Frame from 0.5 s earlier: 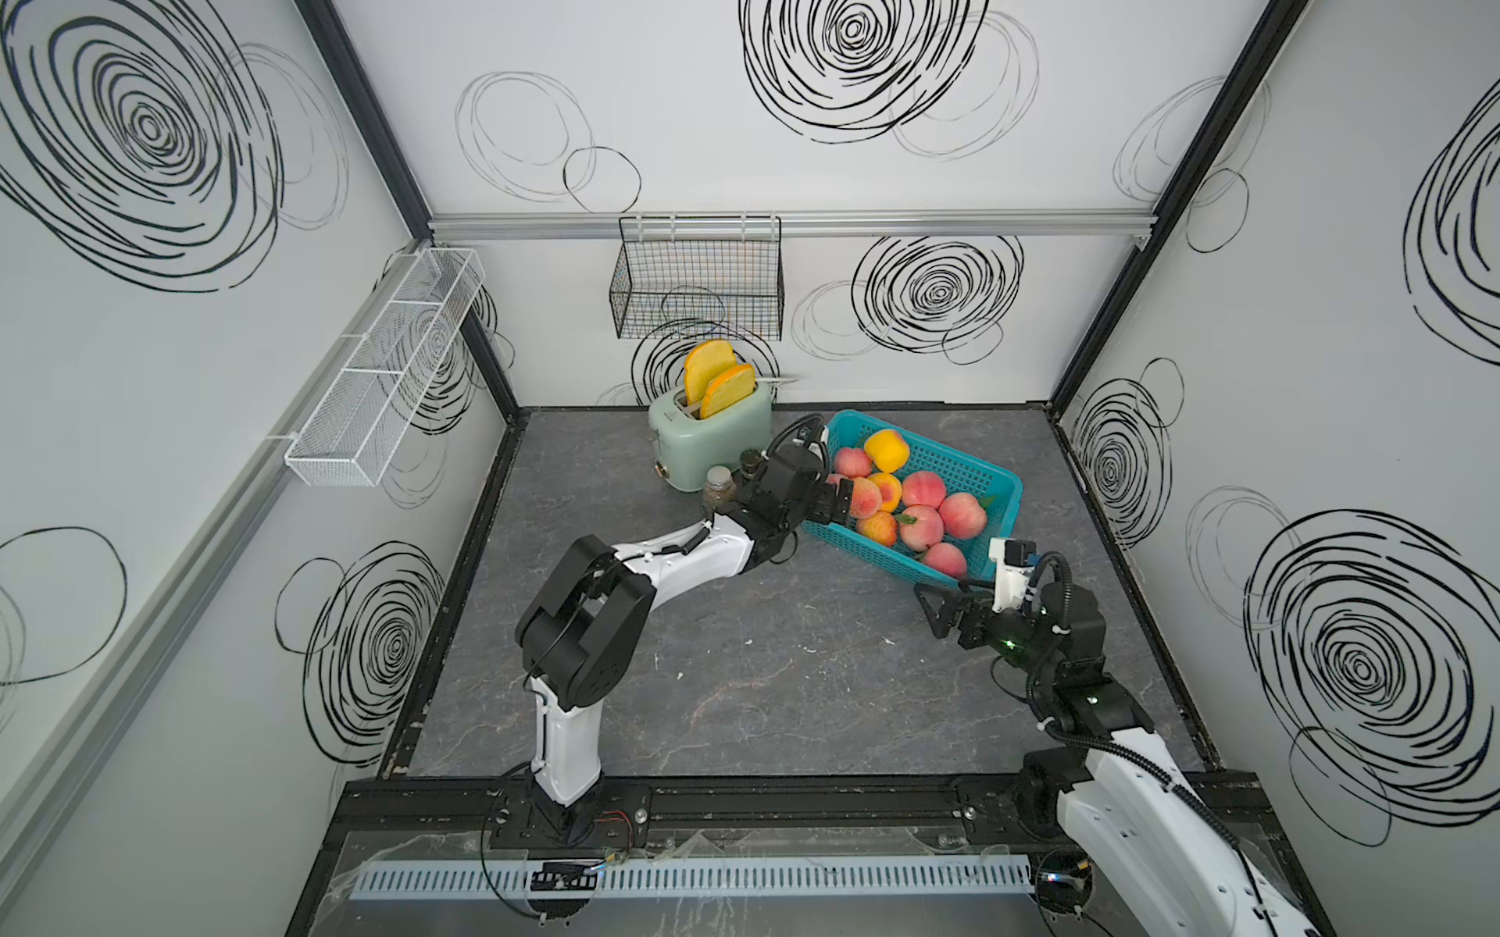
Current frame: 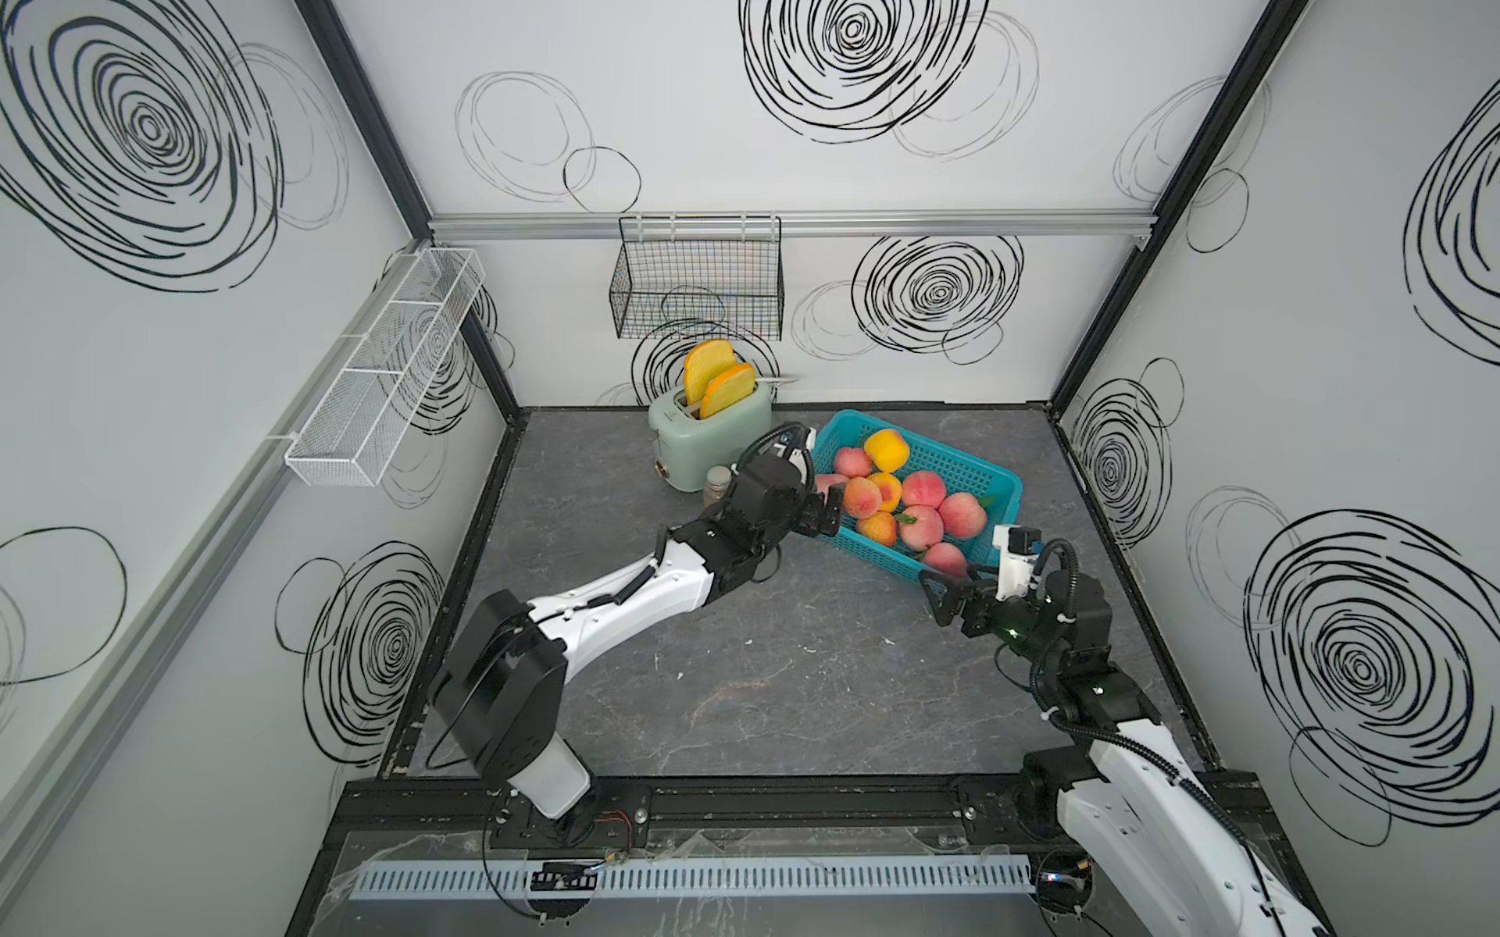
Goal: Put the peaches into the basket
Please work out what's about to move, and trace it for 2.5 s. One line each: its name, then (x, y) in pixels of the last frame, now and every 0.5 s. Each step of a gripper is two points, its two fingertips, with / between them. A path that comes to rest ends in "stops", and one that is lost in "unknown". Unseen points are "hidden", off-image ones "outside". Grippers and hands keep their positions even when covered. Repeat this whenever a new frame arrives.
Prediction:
left gripper: (813, 468)/(841, 497) (673, 534)/(731, 541) (616, 537)/(666, 543) (577, 526)/(622, 526) stops
right gripper: (921, 579)/(956, 572) (941, 543)/(974, 541) (939, 528)/(975, 524) (958, 521)/(1003, 520) (971, 522)/(1018, 522) (975, 522)/(1022, 522)

